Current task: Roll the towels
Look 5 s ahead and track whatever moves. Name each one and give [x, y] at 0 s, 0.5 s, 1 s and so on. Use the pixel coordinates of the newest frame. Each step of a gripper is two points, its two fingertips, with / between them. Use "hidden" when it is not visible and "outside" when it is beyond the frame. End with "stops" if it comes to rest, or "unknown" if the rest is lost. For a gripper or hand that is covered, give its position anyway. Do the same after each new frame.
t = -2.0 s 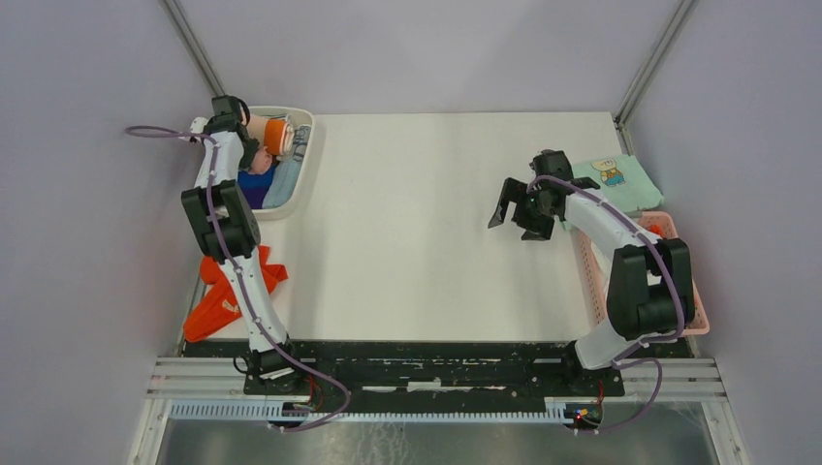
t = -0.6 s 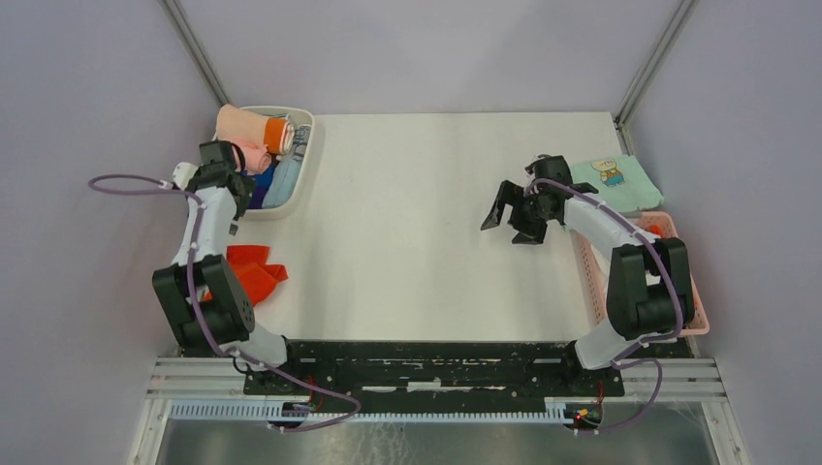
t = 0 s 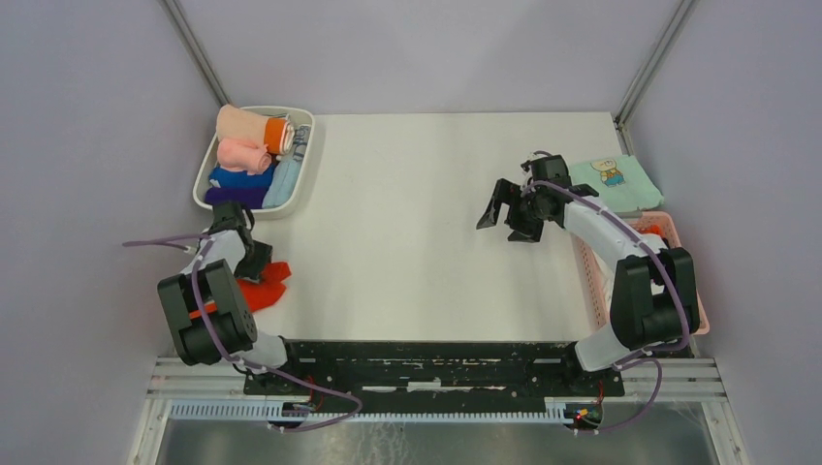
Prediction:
red towel: [244, 290] [338, 258] [343, 256] [339, 249] [341, 248] [345, 251] [349, 250] [380, 244] [429, 238] stops
robot's left gripper: [264, 277]/[269, 262] [377, 245]/[390, 235] [380, 237]/[401, 230] [358, 254]/[372, 252] [359, 265]/[359, 265] [347, 259]/[347, 259] [352, 250]/[352, 250] [351, 239]/[351, 239] [356, 234]/[356, 234] [336, 249]/[345, 243] [329, 267]/[344, 251]
robot's right gripper: [479, 225]/[507, 237] [476, 227]/[504, 238] [468, 231]/[495, 239] [463, 238]/[490, 244] [444, 244]/[470, 247] [388, 244]/[409, 242] [368, 246]/[377, 244] [421, 229]/[421, 229] [492, 235]/[504, 236] stops

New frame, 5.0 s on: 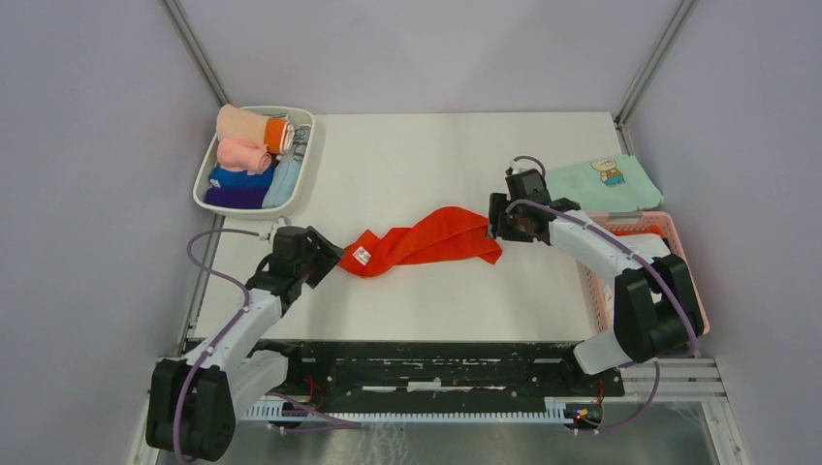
red towel: [425, 240] [421, 240] [417, 240] [412, 240] [407, 239] [408, 155] [407, 196] [406, 243] stops
robot's left gripper: [329, 267]/[343, 251] [346, 262]/[350, 257] [340, 235]/[340, 235] [334, 236]/[334, 236] [328, 227]/[328, 227] [300, 123]/[300, 123] [276, 168]/[276, 168] [307, 201]/[307, 201] [324, 189]/[324, 189] [315, 216]/[315, 216] [315, 246]/[315, 246]
robot's right gripper: [487, 234]/[508, 236] [486, 235]/[507, 237] [492, 233]/[512, 235] [481, 235]/[499, 233] [483, 228]/[483, 228] [516, 130]/[516, 130] [526, 172]/[526, 172] [511, 195]/[511, 195] [508, 196]/[508, 196] [509, 224]/[509, 224] [504, 266]/[504, 266]

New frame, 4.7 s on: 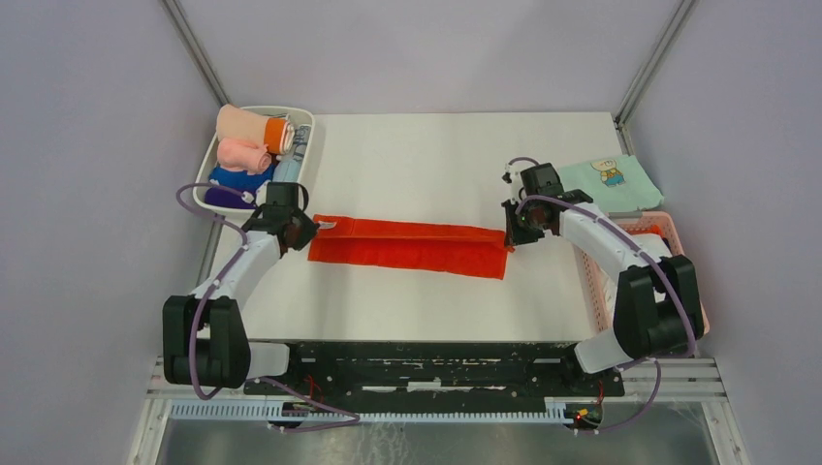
robot's left gripper: [312, 233]/[312, 233] [315, 251]/[315, 251] [310, 243]/[310, 243] [310, 238]/[310, 238] [311, 236]/[311, 236] [304, 218]/[304, 218] [298, 238]/[298, 238] [289, 231]/[289, 231] [280, 254]/[280, 254] [278, 263]/[278, 263] [280, 267]/[280, 267]
robot's right gripper: [507, 243]/[507, 243] [500, 271]/[504, 271] [496, 265]/[503, 265] [497, 278]/[506, 280] [496, 281]/[499, 282] [489, 271]/[489, 271] [481, 284]/[481, 284] [476, 271]/[476, 271] [469, 280]/[470, 280] [469, 272]/[479, 274] [451, 260]/[461, 262]

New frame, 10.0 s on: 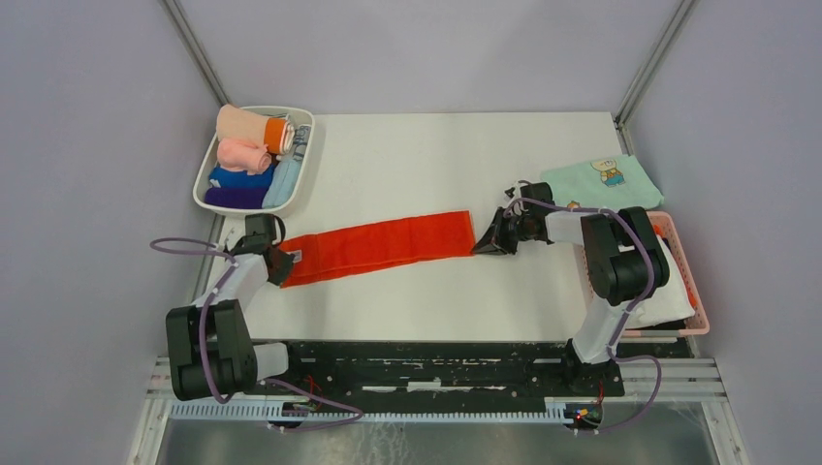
red towel: [379, 247] [377, 250] [389, 247] [419, 236] [409, 235] [404, 234] [408, 234] [411, 233] [414, 233] [418, 233] [421, 233]
robot's left gripper: [287, 272]/[287, 272] [277, 277]/[277, 277] [288, 279]/[288, 279] [324, 246]/[324, 246] [319, 200]/[319, 200] [320, 217]/[320, 217] [320, 219]/[320, 219] [319, 211]/[319, 211] [307, 191]/[307, 191] [316, 191]/[316, 191] [336, 197]/[336, 197]
robot's right gripper: [474, 250]/[474, 250] [478, 247]/[478, 247] [483, 245]/[483, 245] [525, 247]/[525, 247] [519, 205]/[522, 208] [500, 251]/[508, 255] [494, 255]/[499, 259] [497, 235]/[497, 235] [503, 197]/[503, 197] [518, 181]/[518, 181] [535, 184]/[535, 184]

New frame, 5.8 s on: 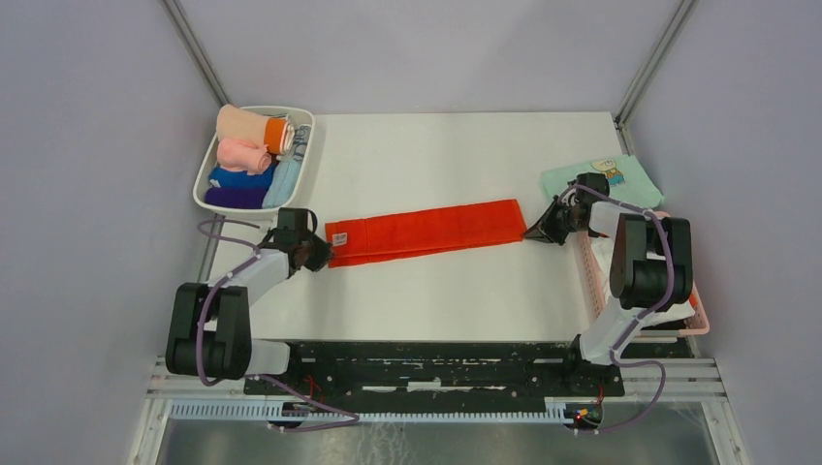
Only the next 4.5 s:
red towel: [426, 232] [425, 235] [423, 238] [422, 240] [420, 243] [419, 246] [417, 248] [415, 251] stops
robot's left gripper: [332, 253]/[332, 253] [331, 244]/[331, 244] [329, 268]/[329, 268] [327, 277]/[327, 277] [324, 291]/[324, 290] [312, 288]/[319, 276] [322, 244]/[327, 238] [317, 259]/[319, 256] [304, 249]/[317, 232] [280, 235]/[307, 217]
robot's right gripper: [526, 235]/[526, 235] [524, 233]/[524, 233] [521, 231]/[521, 231] [519, 240]/[520, 241] [517, 239]/[521, 243] [508, 215]/[516, 219] [485, 199]/[492, 203] [493, 209]/[499, 213] [493, 204]/[519, 213] [496, 230]/[521, 233]

